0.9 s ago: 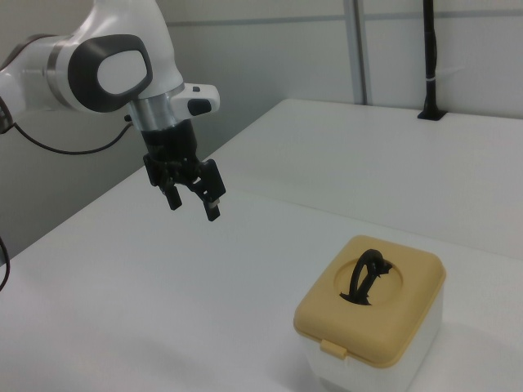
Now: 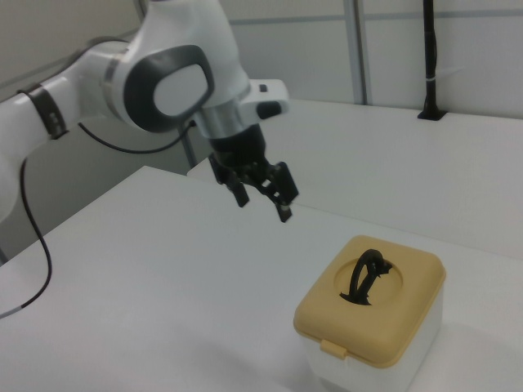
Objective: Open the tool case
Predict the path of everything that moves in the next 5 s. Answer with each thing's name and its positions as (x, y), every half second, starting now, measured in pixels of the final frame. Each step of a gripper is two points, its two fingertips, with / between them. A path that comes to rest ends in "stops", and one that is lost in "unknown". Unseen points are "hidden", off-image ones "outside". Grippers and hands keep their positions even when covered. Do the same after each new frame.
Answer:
tan lid with black handle: (370, 299) (370, 299) (370, 299) (370, 299) (370, 299) (370, 299) (370, 299) (371, 299) (371, 299) (346, 283) (308, 258)
gripper: (286, 218)/(247, 205) (337, 236)/(293, 224) (377, 253)/(333, 238) (409, 265)/(359, 254) (393, 262)/(344, 252) (391, 268)/(345, 255) (379, 275)/(355, 268) (373, 273)/(362, 269) (370, 272)/(365, 270) (366, 264)/(362, 263) (313, 233)/(309, 232)

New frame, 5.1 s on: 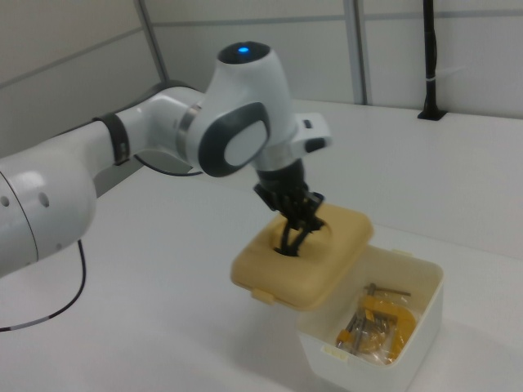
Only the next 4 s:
tan lid with black handle: (302, 255) (270, 260) (276, 278) (281, 297) stops
gripper: (303, 229)/(299, 228) (269, 236)/(266, 235) (277, 266)/(274, 265) (280, 278)/(277, 277) (283, 278)/(273, 275) (295, 249)/(264, 241) (260, 226)/(225, 217) (248, 214)/(214, 201) (253, 218)/(219, 205)

